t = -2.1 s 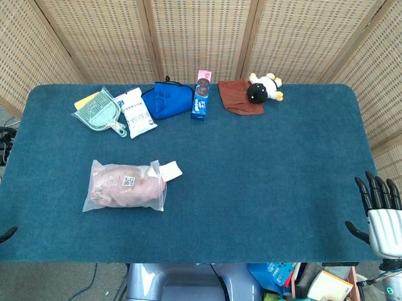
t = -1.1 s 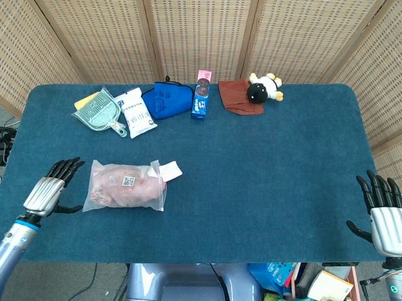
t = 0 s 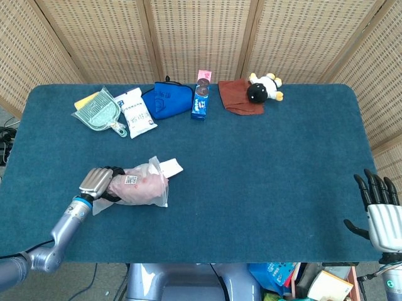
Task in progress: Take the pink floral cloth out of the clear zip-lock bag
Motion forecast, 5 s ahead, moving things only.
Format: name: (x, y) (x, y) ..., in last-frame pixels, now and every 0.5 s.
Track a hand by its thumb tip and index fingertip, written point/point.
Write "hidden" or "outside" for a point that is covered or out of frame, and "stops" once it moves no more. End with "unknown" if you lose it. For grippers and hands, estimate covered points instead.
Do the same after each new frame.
clear zip-lock bag: (133, 186) (148, 173) (184, 168) (224, 169) (235, 175) (237, 175) (238, 177) (238, 179) (236, 180) (233, 180) (211, 193)
pink floral cloth: (136, 186) (147, 174) (184, 169) (224, 170) (234, 176) (236, 177) (237, 179) (236, 181) (234, 182) (232, 182) (210, 194)
left robot hand: (121, 199)/(124, 173) (130, 188)/(134, 162) (161, 180)/(170, 155) (199, 181)/(210, 155) (209, 186)/(220, 161) (212, 186)/(223, 160) (213, 187)/(225, 162) (215, 188)/(227, 164) (213, 188)/(225, 164) (210, 187)/(222, 162) (182, 197)/(196, 175)
right robot hand: (344, 221)/(355, 175) (330, 218)/(337, 170) (306, 203)/(305, 159) (281, 194)/(277, 157) (277, 186)/(273, 158) (268, 191)/(262, 160) (261, 197)/(251, 159) (258, 197)/(246, 158) (256, 196)/(243, 161) (254, 196)/(242, 164) (232, 203)/(227, 189)

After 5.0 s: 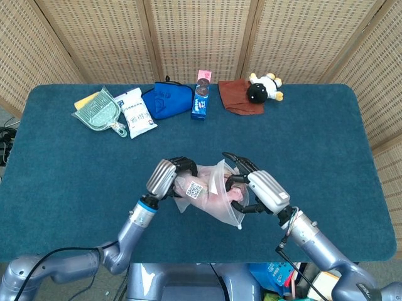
clear zip-lock bag: (211, 193) (203, 202) (221, 208) (223, 209) (222, 211) (221, 213) (220, 214) (220, 216) stops
pink floral cloth: (210, 194) (203, 201) (221, 208) (223, 209) (222, 211) (222, 212) (221, 213) (221, 214) stops
left robot hand: (182, 197)/(196, 175) (175, 204)/(177, 158) (160, 196)/(167, 155) (172, 195)/(189, 169) (188, 194)/(200, 176) (191, 196)/(203, 182) (192, 195)/(203, 183) (194, 196)/(205, 185) (197, 198)/(207, 188) stops
right robot hand: (232, 203)/(227, 189) (231, 211)/(230, 191) (254, 214)/(249, 191) (254, 218)/(249, 195) (251, 219)/(246, 197) (245, 218)/(242, 198) (244, 218)/(241, 198) stops

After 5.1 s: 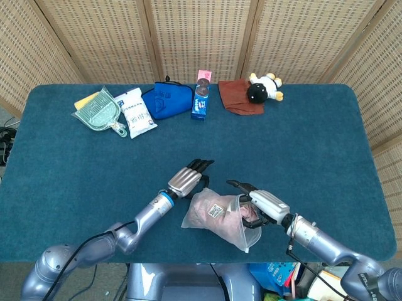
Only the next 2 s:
clear zip-lock bag: (222, 217) (207, 184) (128, 169) (98, 168) (93, 166)
pink floral cloth: (223, 216) (212, 184) (215, 176) (229, 182) (236, 184)
left robot hand: (197, 195)/(205, 187) (165, 167)/(168, 161) (85, 154)/(86, 145) (55, 158)/(52, 130) (27, 167)/(9, 133)
right robot hand: (242, 219)/(240, 200) (246, 201)/(239, 187) (259, 181)/(253, 168) (263, 181)/(255, 161) (299, 189)/(297, 147)

